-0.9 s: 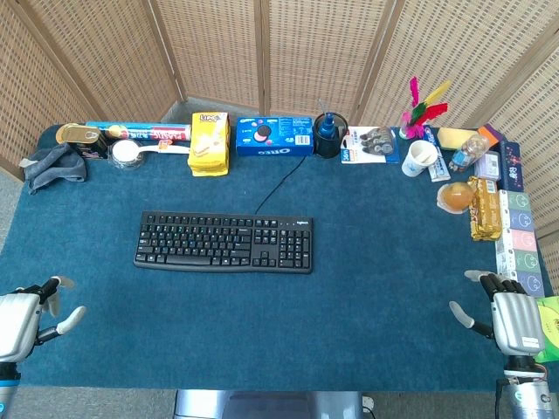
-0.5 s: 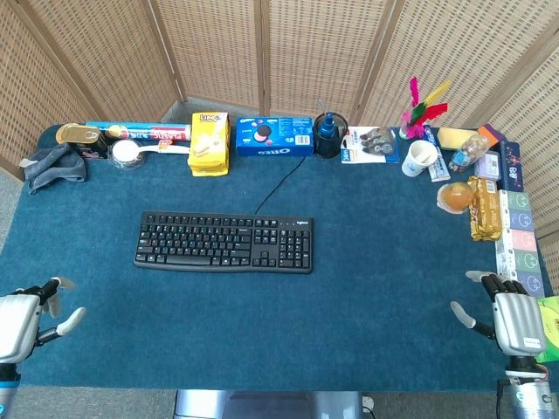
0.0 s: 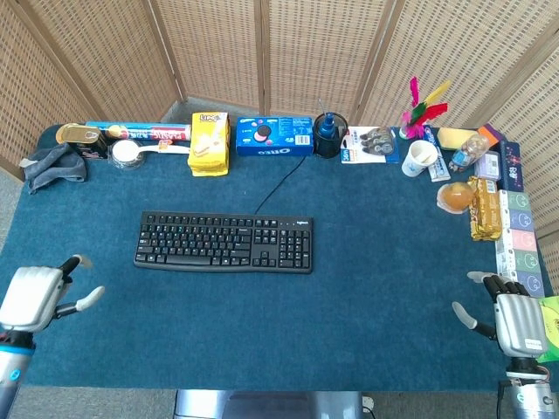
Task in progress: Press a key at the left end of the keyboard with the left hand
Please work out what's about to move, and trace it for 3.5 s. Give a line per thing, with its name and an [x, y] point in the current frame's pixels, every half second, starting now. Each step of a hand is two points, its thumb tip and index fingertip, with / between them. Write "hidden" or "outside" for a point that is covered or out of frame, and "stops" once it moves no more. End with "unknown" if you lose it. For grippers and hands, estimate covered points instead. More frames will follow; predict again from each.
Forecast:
left hand: [103, 288]/[91, 265] [142, 257]/[126, 242] [167, 240]/[148, 230] [180, 237]/[160, 229] [186, 236]/[166, 229] [185, 237]/[166, 230] [170, 223]/[154, 212] [115, 249]/[101, 232]
right hand: [454, 303]/[468, 274] [457, 302]/[473, 274] [461, 302]/[478, 275] [465, 302]/[481, 276] [467, 303]/[484, 278] [469, 304]/[486, 278] [470, 305]/[487, 279] [460, 299]/[477, 271]

